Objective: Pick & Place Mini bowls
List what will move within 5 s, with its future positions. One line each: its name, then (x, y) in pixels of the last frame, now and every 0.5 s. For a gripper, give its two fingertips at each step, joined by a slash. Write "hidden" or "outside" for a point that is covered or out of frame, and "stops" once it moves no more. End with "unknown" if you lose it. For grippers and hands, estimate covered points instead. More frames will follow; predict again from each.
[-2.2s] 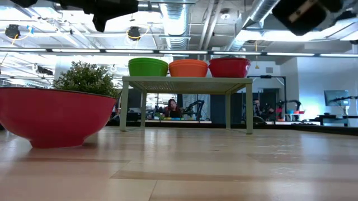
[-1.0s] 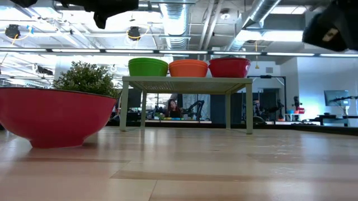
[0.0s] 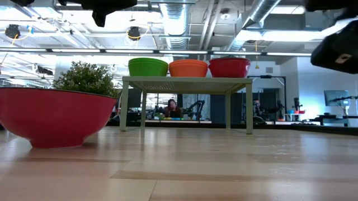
orange mini bowl: hidden hidden hidden (286, 23) (218, 13) (200, 15) (188, 21) (187, 33) (189, 45) (191, 56) (191, 57)
robot's left gripper: (137, 1)/outside (137, 1)/outside (137, 0)/outside (137, 0)/outside outside outside stops
robot's right gripper: outside outside outside (254, 26)/(254, 26) (203, 19)/(203, 19) (195, 19)/(195, 19) (191, 19)/(191, 19) (193, 20)/(193, 20) (189, 54)/(189, 54) (194, 58)/(194, 58) (192, 56)/(192, 56)

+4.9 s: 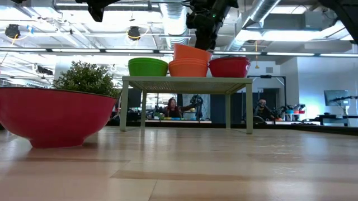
orange mini bowl: (192, 55) (190, 63) stops
red mini bowl: (55, 116) (55, 116) (55, 116) (55, 116) (55, 116) (55, 116) (55, 116) (55, 116) (55, 115) (55, 115) (61, 111)
robot's left gripper: outside outside outside outside outside outside (100, 40)/(99, 33) (51, 100)/(51, 95) (58, 108)/(59, 104) (57, 115)/(57, 113) (67, 112)/(67, 112)
robot's right gripper: (194, 57)/(194, 57) (192, 56)/(193, 57) (189, 54)/(190, 56) (194, 62)/(195, 63) (190, 56)/(190, 56) (198, 12)/(198, 12) (224, 28)/(224, 28) (212, 35)/(211, 36) (175, 50)/(163, 49) (127, 91)/(114, 81) (108, 115)/(93, 101)

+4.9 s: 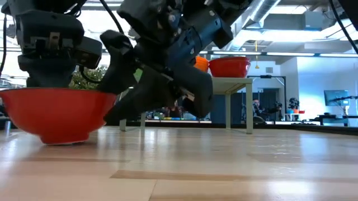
red mini bowl: (59, 114) (79, 94) (88, 102) (163, 59) (223, 12) (224, 30) (226, 48) (227, 56) (229, 58) (230, 62) (230, 63)
robot's left gripper: (66, 114)/(66, 113) (84, 106)/(85, 104) (104, 100)/(109, 92) (126, 52)/(126, 42) (130, 43)/(131, 35) (131, 45)/(131, 37) (132, 43)/(133, 35) (132, 42)/(133, 34) (133, 42)/(133, 34) (133, 42)/(134, 33) (128, 18)/(127, 9)
robot's right gripper: (110, 118)/(95, 104) (110, 117)/(106, 113) (118, 124)/(115, 121) (181, 70)/(179, 70) (223, 18)/(223, 18) (225, 45)/(225, 45) (230, 60)/(229, 60) (232, 61)/(230, 60) (233, 47)/(229, 46) (240, 44)/(236, 44) (245, 5)/(243, 7)

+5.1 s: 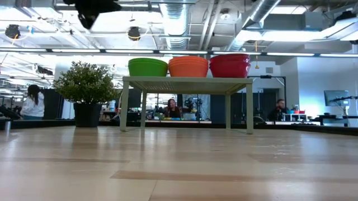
robot's left gripper: (122, 9)/(120, 0) (82, 11)/(76, 3) (79, 11)/(71, 5) (79, 20)/(71, 14) stops
robot's right gripper: outside/(252, 1) (280, 11)/(277, 16) (289, 30)/(285, 34) (286, 40)/(283, 44) (282, 47)/(279, 51) stops

